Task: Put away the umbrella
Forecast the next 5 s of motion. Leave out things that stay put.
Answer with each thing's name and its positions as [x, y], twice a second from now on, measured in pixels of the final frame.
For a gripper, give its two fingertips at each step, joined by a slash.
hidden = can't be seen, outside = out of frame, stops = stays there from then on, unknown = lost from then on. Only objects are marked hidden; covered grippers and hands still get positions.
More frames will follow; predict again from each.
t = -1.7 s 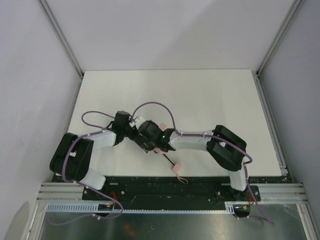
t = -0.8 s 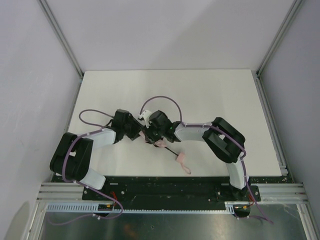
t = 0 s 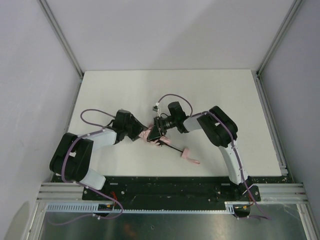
pink folding umbrella: [163, 143] [162, 145] [162, 148] [162, 148] [162, 145] [163, 145] [162, 149] [161, 153] stops
robot's left gripper: [142, 135]/[147, 130] [143, 136]/[148, 131] [143, 137]/[148, 132] [143, 138]/[147, 133] [141, 138]/[148, 130] [143, 137]/[150, 129] [145, 136]/[148, 133] [143, 140]/[146, 136] stops
robot's right gripper: [148, 139]/[149, 138] [148, 139]/[152, 137] [147, 143]/[155, 133] [149, 144]/[154, 137] [149, 141]/[152, 137] [149, 141]/[151, 138] [148, 144]/[152, 140] [146, 151]/[154, 141] [146, 147]/[151, 142] [146, 148]/[154, 140] [148, 149]/[151, 145]

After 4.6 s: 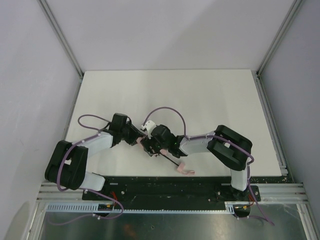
pink folding umbrella: [160, 154] [161, 154] [167, 149] [174, 145] [180, 143] [181, 142] [183, 142] [184, 142] [185, 145] [185, 142] [189, 137]
robot's left gripper: [141, 139]/[144, 136] [142, 140]/[145, 136] [146, 135]/[149, 132] [140, 126]/[147, 119] [143, 123]/[150, 123] [157, 135]/[161, 141] [163, 138]/[169, 143] [169, 142]/[169, 142] [165, 147]/[165, 147] [162, 149]/[165, 151] [149, 136]/[156, 142]
robot's right gripper: [146, 149]/[154, 140] [147, 149]/[151, 144] [152, 145]/[155, 139] [164, 138]/[168, 132] [167, 139]/[171, 133] [169, 136]/[173, 130] [169, 142]/[172, 135] [172, 141]/[175, 134] [174, 141]/[177, 134] [173, 140]/[177, 133] [180, 127]/[185, 121]

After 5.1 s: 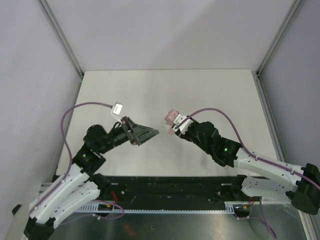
pink folding umbrella: [191, 135] [190, 137] [189, 138] [188, 140] [187, 142] [183, 147] [181, 143] [182, 140] [184, 140] [181, 140] [180, 142]
robot's left gripper: [153, 129]/[159, 130] [166, 134]/[170, 122] [169, 131]/[171, 122] [169, 132]/[171, 122] [168, 134]/[171, 123] [164, 132]/[167, 121] [161, 126]/[162, 118] [147, 132]/[151, 124] [155, 135]/[158, 124] [163, 135]/[167, 121] [163, 133]/[167, 121]
robot's right gripper: [180, 126]/[185, 120] [177, 129]/[181, 123] [174, 132]/[178, 125] [174, 133]/[178, 126] [174, 136]/[178, 129] [166, 144]/[169, 137] [164, 142]/[168, 134] [172, 138]/[176, 131] [173, 134]/[178, 127] [170, 136]/[174, 130] [169, 138]/[173, 131]

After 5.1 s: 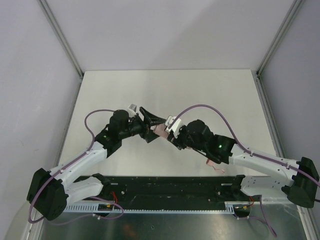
pink folding umbrella: [179, 142] [179, 142] [177, 141] [176, 144] [175, 145] [174, 145] [174, 144] [174, 143] [174, 144] [174, 146] [174, 148]
robot's left gripper: [163, 132]/[166, 121] [164, 124]/[164, 123] [159, 126]/[160, 125] [156, 133]/[157, 133] [157, 133]/[158, 134] [156, 135]/[158, 135] [156, 135]/[157, 135] [156, 135]/[157, 135] [155, 135]/[157, 136] [155, 139]/[156, 139] [155, 139]/[157, 139]
robot's right gripper: [169, 139]/[172, 132] [167, 139]/[171, 132] [164, 140]/[167, 133] [162, 147]/[166, 140] [164, 147]/[170, 138] [168, 140]/[176, 132] [175, 136]/[179, 134] [175, 139]/[187, 130] [161, 143]/[170, 128] [160, 151]/[165, 137] [163, 157]/[168, 142]

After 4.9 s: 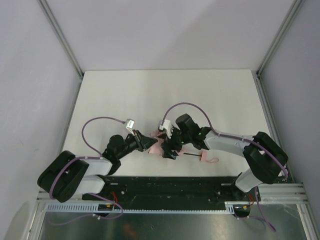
pink folding umbrella: [174, 148] [173, 147] [172, 147] [175, 140] [178, 131] [180, 125] [179, 125] [179, 127] [180, 136] [175, 142] [173, 144]
robot's left gripper: [155, 139]/[156, 139] [155, 139]/[156, 139] [154, 136]/[155, 136] [147, 124]/[152, 127] [153, 122]/[161, 131] [164, 130]/[174, 135] [170, 125]/[180, 130] [175, 130]/[175, 130] [169, 140]/[169, 140] [170, 132]/[170, 132] [172, 115]/[172, 115]
robot's right gripper: [163, 156]/[167, 142] [164, 156]/[168, 145] [162, 153]/[164, 147] [170, 140]/[174, 134] [178, 131]/[183, 126] [176, 123]/[182, 121] [176, 125]/[182, 123] [177, 126]/[182, 123] [178, 135]/[181, 129] [172, 142]/[175, 135] [172, 147]/[173, 140]

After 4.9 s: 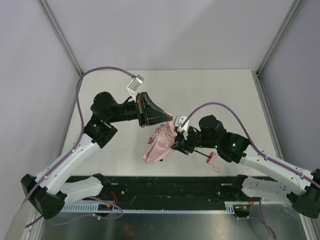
pink folding umbrella: [173, 145] [173, 143] [172, 140] [169, 141] [165, 146] [170, 150] [176, 146] [179, 139] [179, 128] [178, 123] [175, 124]
robot's left gripper: [172, 117]/[172, 117] [175, 121]/[175, 121] [180, 142]/[180, 142] [186, 123]/[186, 123] [177, 99]/[177, 99] [175, 102]/[175, 102] [179, 116]/[179, 116] [164, 124]/[164, 124] [171, 138]/[171, 138] [168, 139]/[173, 146] [155, 131]/[161, 127]
robot's right gripper: [172, 146]/[174, 139] [173, 142]/[175, 135] [170, 136]/[173, 129] [168, 140]/[170, 134] [163, 151]/[163, 144] [168, 151]/[170, 143] [175, 149]/[177, 142] [175, 142]/[177, 135] [178, 128]/[182, 122] [177, 121]/[181, 115] [173, 121]/[177, 115]

